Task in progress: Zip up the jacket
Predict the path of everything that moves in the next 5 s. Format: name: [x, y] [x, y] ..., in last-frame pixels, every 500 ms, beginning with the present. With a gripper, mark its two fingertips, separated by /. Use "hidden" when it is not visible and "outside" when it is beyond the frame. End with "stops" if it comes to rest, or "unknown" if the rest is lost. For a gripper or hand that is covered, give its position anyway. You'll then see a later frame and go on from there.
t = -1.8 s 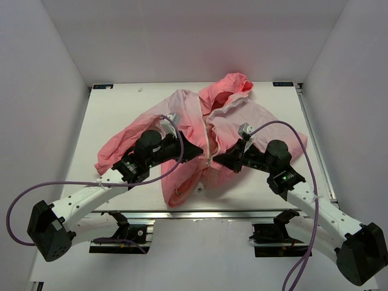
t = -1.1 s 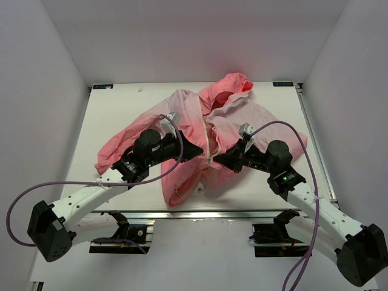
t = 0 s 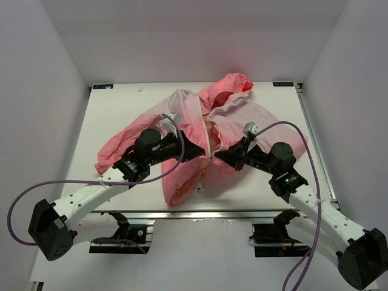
robot's left gripper: [204, 150]/[204, 150] [205, 151]/[205, 151] [205, 151]/[205, 151] [205, 151]/[205, 151] [204, 152]/[208, 154] [209, 156]/[209, 156] [208, 157]/[208, 157] [204, 174]/[204, 174] [192, 192]/[201, 195] [192, 183]/[204, 187] [197, 175]/[210, 180]
robot's right gripper: [215, 152]/[215, 152] [214, 154]/[214, 154] [214, 156]/[214, 156] [214, 155]/[214, 155] [213, 156]/[213, 156] [213, 156]/[213, 156] [218, 153]/[218, 153] [222, 161]/[222, 161] [230, 191]/[234, 191] [230, 194]/[239, 196] [235, 200]/[236, 200]

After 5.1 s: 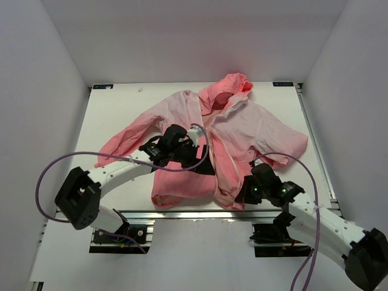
pink hooded jacket: [203, 141] [203, 137] [203, 132] stops
robot's left gripper: [202, 169]/[215, 173] [221, 152]/[229, 154] [222, 139]/[226, 139] [221, 142]/[224, 143] [221, 142]/[223, 143] [221, 142]/[223, 143] [211, 140]/[224, 142] [204, 166]/[219, 173] [202, 171]/[217, 178] [207, 179]/[216, 183] [213, 181]/[213, 181]
robot's right gripper: [236, 200]/[236, 200] [234, 174]/[234, 174] [228, 164]/[236, 164] [232, 163]/[241, 163] [233, 166]/[240, 166] [235, 168]/[235, 168] [237, 162]/[237, 162] [238, 165]/[238, 165] [238, 167]/[238, 167] stops

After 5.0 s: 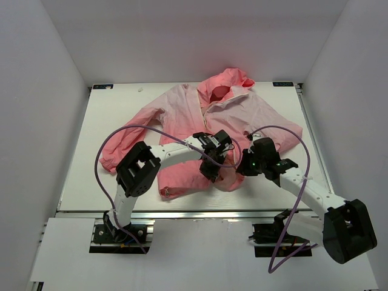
robot's left gripper: [213, 181]/[213, 181] [209, 174]/[209, 174] [210, 158]/[210, 158] [213, 154]/[213, 154] stops
robot's right gripper: [238, 170]/[238, 170] [238, 167]/[239, 167] [224, 157]/[224, 157] [220, 158]/[220, 158] [218, 159]/[218, 159] [217, 156]/[218, 156] stops

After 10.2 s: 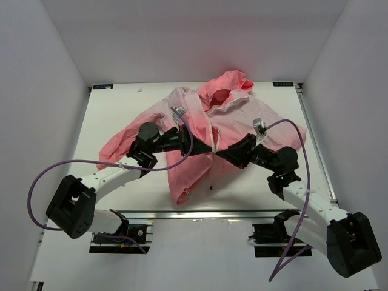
robot's left gripper: [212, 149]/[212, 149] [212, 149]/[212, 149] [212, 149]/[212, 149] [213, 149]/[213, 149] [213, 152]/[213, 152] [215, 169]/[215, 169] [213, 180]/[213, 180] [212, 183]/[212, 183] stops
robot's right gripper: [217, 151]/[217, 151] [217, 149]/[218, 149] [216, 148]/[217, 148] [217, 144]/[217, 143] [216, 143]/[216, 143] [219, 161]/[219, 161] [220, 162]/[225, 163] [212, 167]/[221, 159] [212, 192]/[218, 180] [210, 191]/[214, 181] [212, 186]/[214, 182]

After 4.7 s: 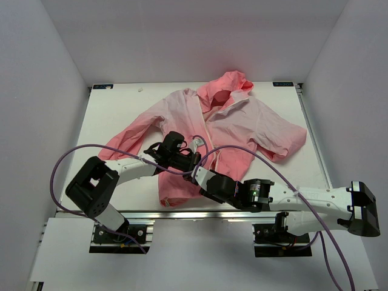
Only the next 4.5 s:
pink hooded jacket: [204, 138] [204, 138] [204, 138] [204, 138] [204, 138] [205, 141] [206, 138] [207, 137] [205, 144] [202, 153]
robot's left gripper: [210, 185]/[210, 185] [210, 185]/[210, 185] [210, 185]/[210, 185] [210, 183]/[210, 183] [206, 187]/[206, 187] [196, 200]/[196, 200] [189, 197]/[189, 197] [185, 191]/[185, 191] [170, 218]/[170, 218] [169, 186]/[186, 183]
robot's right gripper: [211, 190]/[216, 181] [213, 183]/[213, 183] [213, 184]/[213, 183] [214, 179]/[214, 179] [217, 159]/[217, 159] [224, 123]/[224, 123] [228, 82]/[228, 82] [229, 78]/[229, 78] [253, 59]/[253, 59] [245, 66]/[262, 62]

